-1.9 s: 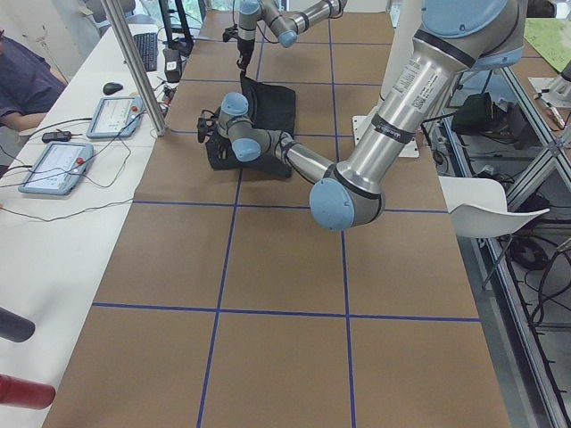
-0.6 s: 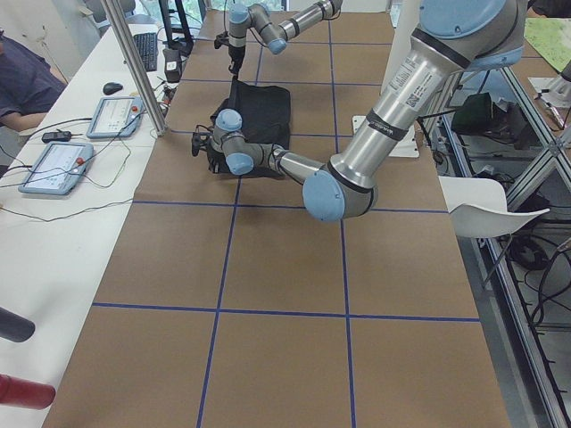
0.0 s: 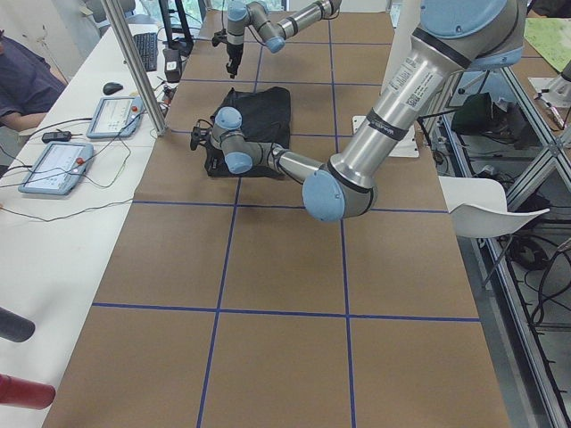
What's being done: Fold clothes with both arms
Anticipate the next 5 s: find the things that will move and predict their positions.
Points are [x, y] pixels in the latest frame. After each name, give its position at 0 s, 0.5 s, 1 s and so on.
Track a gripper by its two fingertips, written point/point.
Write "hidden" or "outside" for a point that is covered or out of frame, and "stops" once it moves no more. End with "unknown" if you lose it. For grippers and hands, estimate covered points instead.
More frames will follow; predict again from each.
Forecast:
black garment: [251, 133] [251, 133] [251, 133] [251, 133] [251, 133] [251, 133] [251, 133] [251, 133] [248, 135] [237, 143] [225, 152]
robot's left gripper: [213, 170]/[215, 158] [225, 170]/[230, 151] [250, 170]/[255, 150] [281, 177]/[285, 157] [288, 175]/[290, 160] [284, 175]/[286, 162] [283, 178]/[285, 164] [285, 172]/[285, 168] [276, 169]/[277, 168] [239, 183]/[239, 182] [183, 192]/[183, 191]
robot's right gripper: [234, 77]/[236, 74] [232, 73]/[238, 64] [239, 70]/[244, 61] [243, 69]/[247, 61] stops

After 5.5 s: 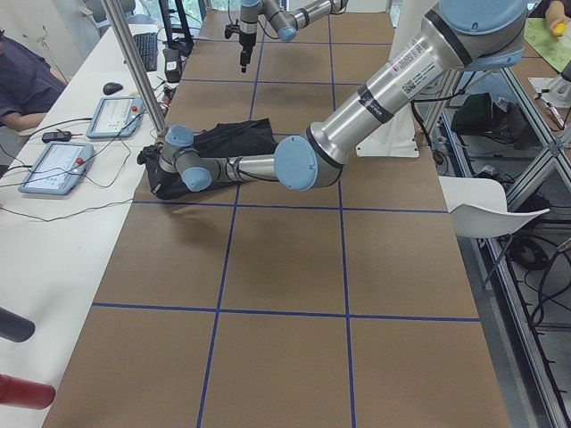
black garment: [213, 161] [213, 161] [213, 161] [213, 161] [213, 161] [213, 161] [213, 161] [213, 161] [214, 161] [239, 160] [263, 160]
robot's left gripper: [161, 197]/[162, 195] [155, 192]/[169, 180] [183, 188]/[194, 169] [242, 178]/[244, 157] [268, 170]/[266, 150] [278, 168]/[273, 149] [287, 165]/[282, 147] [286, 159]/[283, 150] [287, 147]/[287, 146] [316, 141]/[315, 140] [339, 151]/[339, 150]

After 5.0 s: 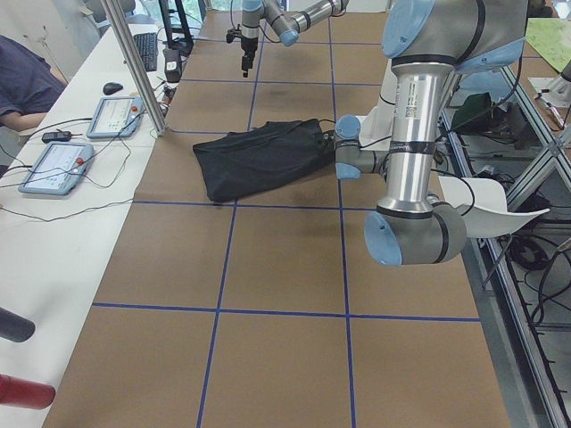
robot's left gripper: [338, 150]/[338, 149] [343, 168]/[343, 167] [338, 169]/[340, 154] [322, 167]/[327, 145] [307, 170]/[312, 148] [292, 180]/[298, 159] stops
robot's right gripper: [247, 76]/[252, 68] [247, 76]/[251, 68] [247, 77]/[251, 69] [253, 90]/[255, 81] [276, 114]/[275, 101] [300, 127]/[296, 112] [309, 131]/[302, 118] [314, 134]/[306, 123] [314, 134]/[310, 127] [312, 131]/[312, 130] [313, 128]/[313, 127]

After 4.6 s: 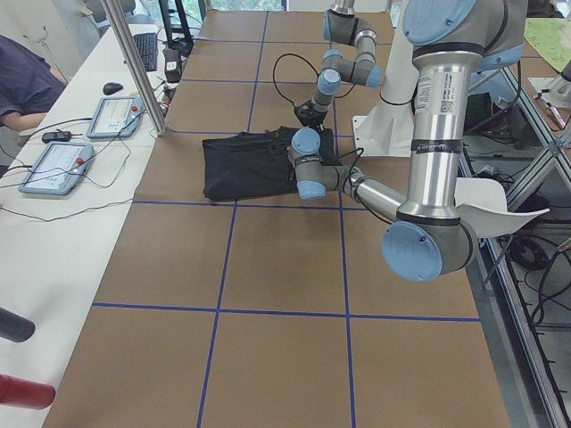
robot's right gripper: [311, 130]/[311, 130] [315, 127]/[315, 127] [323, 124]/[323, 123] [319, 124]/[316, 114] [302, 129]/[299, 114] [292, 137]/[288, 122] [290, 137]/[285, 122] [284, 132]/[279, 116] [284, 125]/[278, 110] [287, 113]/[283, 98] [283, 118]/[286, 106]

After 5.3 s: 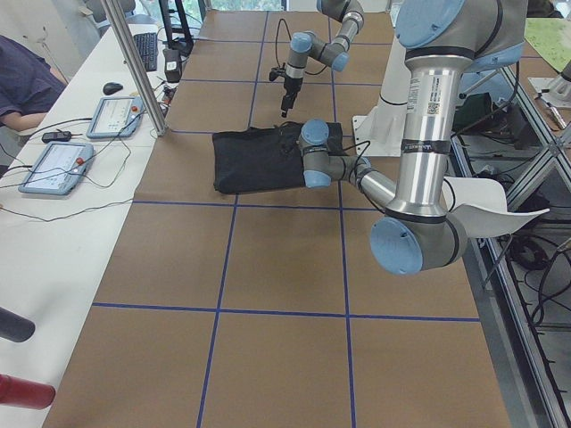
robot's left gripper: [304, 165]/[301, 143] [324, 162]/[316, 142] [345, 168]/[332, 151] [356, 172]/[342, 156] [349, 168]/[341, 159] [347, 165]/[345, 163] stops
robot's right gripper: [285, 116]/[291, 108] [293, 111]/[302, 107] [294, 110]/[304, 107] [295, 110]/[304, 107] [296, 111]/[305, 108] [299, 113]/[308, 109] [310, 122]/[318, 117] [310, 126]/[317, 121] [310, 127]/[316, 123] stops

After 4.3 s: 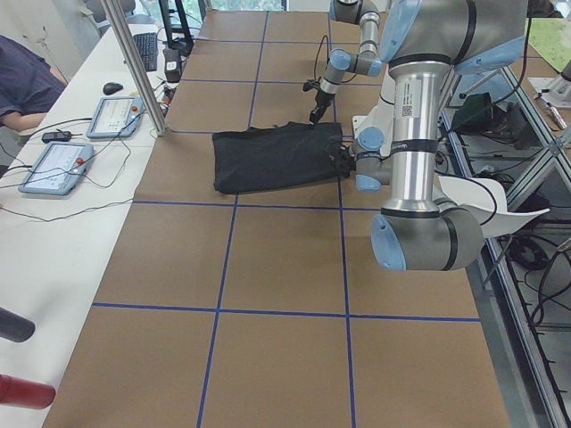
black garment: [278, 158] [278, 157] [279, 156] [292, 147] [289, 144] [286, 142] [282, 139] [279, 139] [276, 140] [274, 140] [271, 140]
robot's left gripper: [347, 163]/[347, 163] [347, 163]/[346, 163] [347, 162]/[347, 162] [352, 147]/[352, 147] [353, 129]/[353, 129] [326, 126]/[326, 125] [305, 122]/[305, 122] [295, 122]/[294, 122] [282, 130]/[282, 130] [273, 138]/[273, 137] [264, 145]/[264, 145]
robot's right gripper: [312, 127]/[314, 125] [312, 127]/[315, 125] [313, 124]/[314, 124] [329, 111]/[330, 111] [337, 96]/[337, 96] [317, 91]/[318, 91] [300, 99]/[301, 99] [290, 95]/[291, 95] [279, 100]/[279, 100] [271, 102]/[271, 102] [263, 108]/[263, 108]

